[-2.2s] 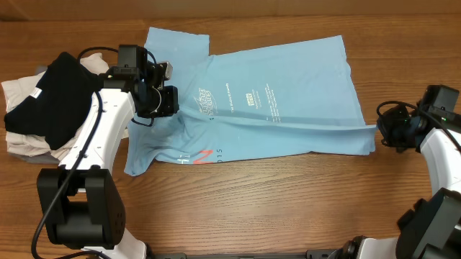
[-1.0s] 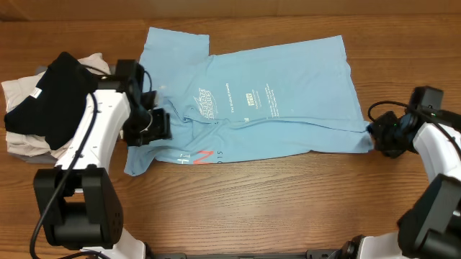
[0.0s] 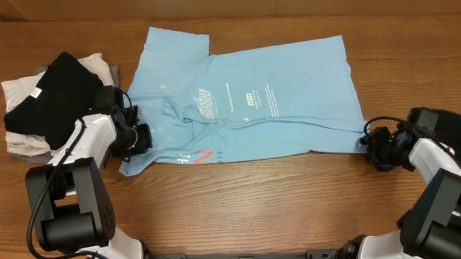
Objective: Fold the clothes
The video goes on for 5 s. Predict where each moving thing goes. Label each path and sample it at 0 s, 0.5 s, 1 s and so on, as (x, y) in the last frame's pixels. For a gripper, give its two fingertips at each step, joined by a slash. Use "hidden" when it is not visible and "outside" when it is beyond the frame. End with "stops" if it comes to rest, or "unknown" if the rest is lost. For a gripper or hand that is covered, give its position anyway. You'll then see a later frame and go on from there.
light blue t-shirt: (245, 103) (249, 107) (254, 110) stops
robot's left gripper: (146, 150)/(146, 150) (140, 155)/(140, 155) (126, 154)/(126, 154) (156, 122)/(168, 121) (162, 106)/(178, 108) (173, 114)/(176, 114) (160, 112)/(160, 112) (147, 114)/(147, 114) (134, 120)/(155, 117) (135, 124)/(156, 121) (139, 114)/(160, 111)
robot's right gripper: (358, 140)/(366, 153) (370, 160)/(371, 160) (370, 163)/(376, 173) (366, 151)/(372, 162) (363, 148)/(370, 160) (363, 148)/(369, 160) (363, 147)/(369, 160) (363, 147)/(369, 160) (360, 141)/(369, 156) (357, 139)/(366, 151) (362, 136)/(371, 148)

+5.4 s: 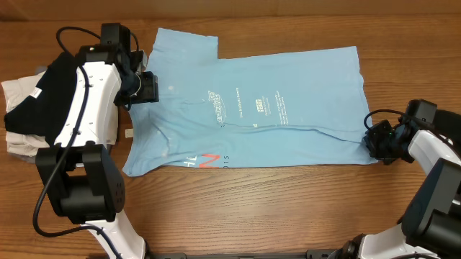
robot's left gripper: (136, 101)/(157, 98) (136, 102)/(157, 99) (136, 103)/(158, 100) (136, 103)/(158, 100) (136, 103)/(158, 100) (136, 103)/(158, 100) (138, 107)/(159, 105) (129, 123)/(156, 119) (123, 165)/(147, 156) (133, 172)/(139, 170) (123, 174)/(128, 172)
robot's right gripper: (363, 140)/(367, 145) (367, 139)/(367, 140) (374, 141)/(380, 150) (376, 139)/(376, 139) (372, 119)/(373, 121) (376, 120)/(377, 122) (375, 135)/(382, 147) (381, 144)/(387, 159) (376, 145)/(381, 160) (376, 146)/(381, 161) (368, 156)/(376, 173)

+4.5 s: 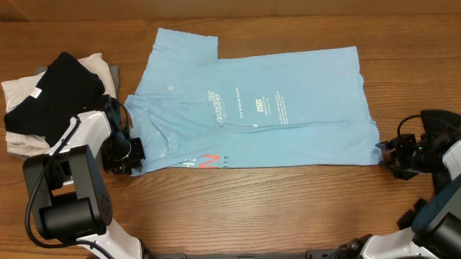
light blue t-shirt: (254, 110) (246, 112) (246, 112) (248, 113) (250, 118) (250, 119) (250, 119) (250, 119) (250, 119) (251, 125) (249, 141)
robot's left gripper: (133, 172)/(139, 170) (123, 174)/(128, 172) (122, 174)/(127, 172) (122, 174)/(126, 172) (114, 177)/(122, 173) (111, 153)/(128, 145) (146, 104)/(167, 100) (152, 126)/(173, 120) (156, 161)/(161, 159) (160, 170)/(160, 170) (152, 192)/(152, 192)
robot's right gripper: (376, 146)/(381, 161) (368, 156)/(376, 173) (360, 172)/(361, 173) (375, 163)/(375, 164) (377, 172)/(378, 173) (382, 150)/(390, 165) (343, 113)/(354, 123) (336, 124)/(348, 135) (358, 146)/(358, 146) (350, 149)/(350, 149) (370, 181)/(371, 181)

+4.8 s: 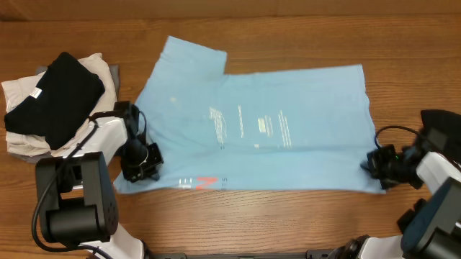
light blue t-shirt: (251, 129) (244, 147) stops
robot's left gripper: (157, 179)/(157, 179) (143, 196)/(145, 195) (127, 144)/(143, 138) (163, 69)/(190, 69) (186, 69)/(206, 63) (191, 67)/(207, 60) (187, 51)/(208, 52) (190, 43)/(210, 49) (191, 61)/(209, 67) (197, 68)/(199, 68) (192, 77)/(192, 77)
robot's right gripper: (362, 167)/(362, 167) (384, 176)/(385, 180) (386, 136)/(390, 144) (372, 88)/(383, 103) (363, 96)/(374, 111) (363, 97)/(374, 111) (363, 97)/(374, 111) (362, 100)/(373, 114) (362, 101)/(373, 115) (362, 101)/(373, 115) (373, 83)/(384, 94)

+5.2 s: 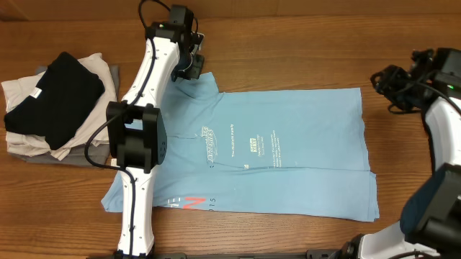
light blue t-shirt: (244, 149) (244, 150) (244, 150) (244, 150) (245, 151) (245, 152) (245, 160) (245, 170) (245, 173) stops
robot's left gripper: (190, 74)/(190, 74) (187, 80)/(187, 80) (186, 78)/(186, 78) (186, 81)/(186, 81) (180, 79)/(181, 79) (171, 92)/(172, 92) (172, 110)/(172, 110) (163, 126)/(163, 126) (161, 139)/(161, 139) (157, 155)/(157, 155) (144, 155)/(160, 158)
robot's right gripper: (369, 78)/(382, 88) (355, 87)/(368, 95) (350, 89)/(361, 95) (354, 93)/(354, 93) (365, 83)/(365, 83) (364, 98)/(364, 98) (372, 119)/(372, 119) (377, 134)/(377, 134) (379, 146)/(379, 146) (379, 153)/(380, 154) (374, 152)/(389, 164)

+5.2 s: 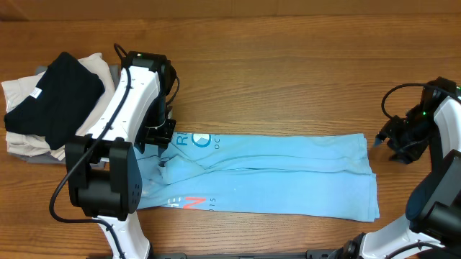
robot's left gripper: (144, 153)/(160, 156) (137, 128)/(154, 130) (129, 130)/(158, 128) (154, 154)/(181, 154) (177, 165)/(179, 165) (189, 170)/(189, 170) (192, 182)/(202, 183) (154, 172)/(174, 172) (160, 170)/(161, 170) (155, 185)/(155, 185) (158, 193)/(159, 193)
robot's right gripper: (373, 145)/(388, 158) (363, 120)/(375, 133) (369, 112)/(386, 124) (363, 111)/(381, 123) stops

